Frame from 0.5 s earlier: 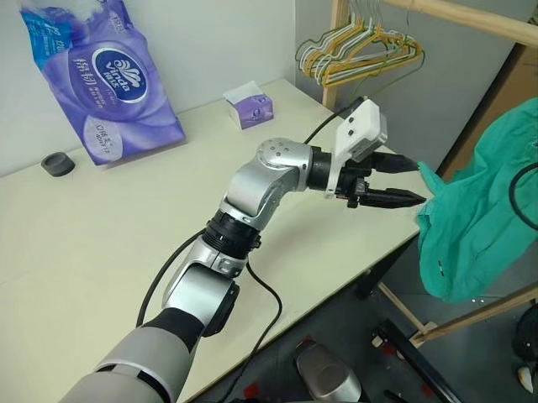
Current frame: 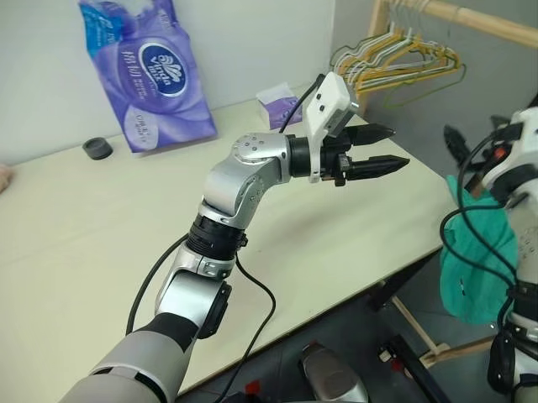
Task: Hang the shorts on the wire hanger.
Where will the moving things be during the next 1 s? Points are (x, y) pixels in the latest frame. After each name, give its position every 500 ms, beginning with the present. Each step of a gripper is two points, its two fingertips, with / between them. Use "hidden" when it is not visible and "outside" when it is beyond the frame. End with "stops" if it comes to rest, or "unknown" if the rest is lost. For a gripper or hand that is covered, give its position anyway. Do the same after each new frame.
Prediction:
left gripper: (395, 132)/(410, 160) (322, 131)/(346, 151) (169, 211)/(201, 212)
right gripper: (446, 126)/(492, 116) (364, 194)/(395, 182) (319, 200)/(346, 185)

